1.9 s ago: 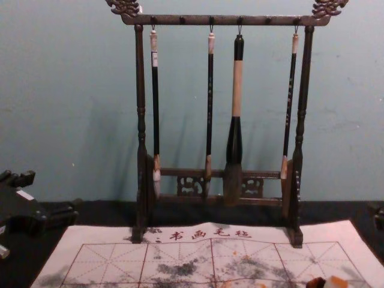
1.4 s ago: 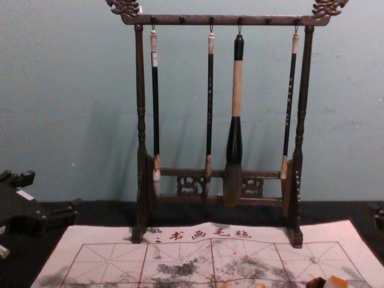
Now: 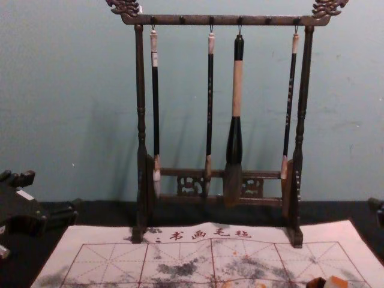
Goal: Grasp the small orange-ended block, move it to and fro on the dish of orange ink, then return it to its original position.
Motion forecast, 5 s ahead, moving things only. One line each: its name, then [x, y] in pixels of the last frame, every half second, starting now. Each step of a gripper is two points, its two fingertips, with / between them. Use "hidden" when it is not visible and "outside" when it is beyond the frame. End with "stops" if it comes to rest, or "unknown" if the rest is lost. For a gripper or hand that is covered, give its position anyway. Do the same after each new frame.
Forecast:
small orange-ended block: [335, 284] [335, 284] [335, 284] [335, 284] [335, 284] [335, 284] [335, 284] [335, 284] [335, 284] [337, 283] [337, 276]
robot's right gripper: [375, 203]/outside [382, 212]/outside [363, 263]/outside outside/[371, 251] outside/[356, 258] outside/[349, 259] outside/[349, 259] outside/[348, 260] outside/[342, 269] [339, 284]/[342, 279] [339, 284]/[342, 279]

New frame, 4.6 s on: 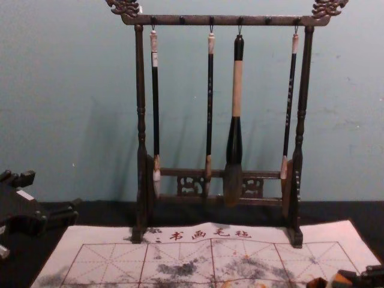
small orange-ended block: [337, 283] [337, 274] [337, 264] [337, 254] [325, 245] [303, 259] [281, 273] hidden hidden hidden [270, 286]
robot's right gripper: [339, 284]/[342, 279] [339, 284]/[342, 279] [342, 269]/[345, 264] [347, 241]/[350, 237] [334, 229]/[337, 225] [303, 237]/[306, 232] [281, 260]/[283, 255] outside outside outside outside

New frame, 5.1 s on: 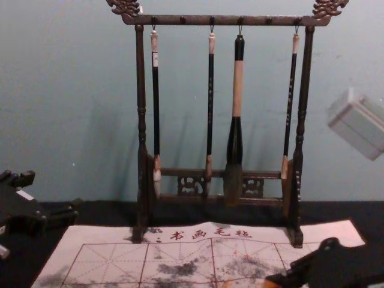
small orange-ended block: [270, 286] hidden hidden hidden hidden hidden [283, 285] hidden hidden hidden hidden
robot's right gripper: outside/[270, 287] outside outside outside outside outside outside/[286, 287] outside outside outside outside

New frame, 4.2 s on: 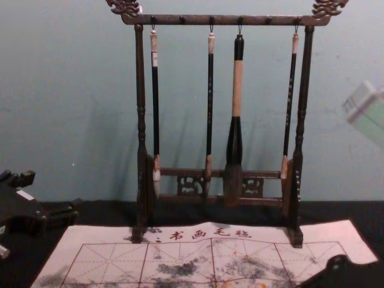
small orange-ended block: hidden hidden hidden [281, 285] [292, 285] hidden hidden hidden hidden [295, 286] hidden
robot's right gripper: outside outside outside outside/[281, 286] outside outside outside outside outside outside outside

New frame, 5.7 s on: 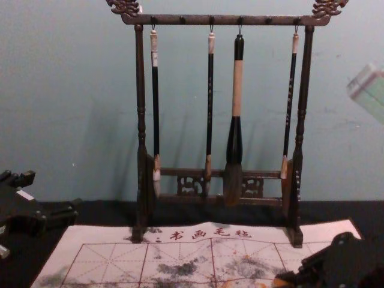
small orange-ended block: [280, 284] [303, 265] [331, 254] [340, 257] [335, 266] [328, 270] [322, 275] [317, 277] stops
dark orange-stained holder: hidden [325, 284] [325, 284] [325, 284] [324, 284] [320, 284] [315, 285] stops
robot's right gripper: outside/[280, 286] [305, 248]/[307, 243] [340, 231]/[342, 227] [346, 237]/[348, 232] [338, 250]/[340, 246] [326, 264]/[328, 260] [320, 274]/[322, 269] [320, 270]/[322, 265] [320, 275]/[322, 270] stops

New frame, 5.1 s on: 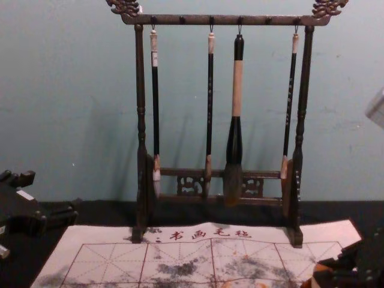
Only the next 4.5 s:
small orange-ended block: [318, 279] [322, 281] [324, 281] stops
robot's right gripper: [320, 276]/[322, 269] [313, 287]/[322, 261] outside/[327, 252] [301, 265]/[322, 223] [352, 201]/outside [372, 250]/outside stops

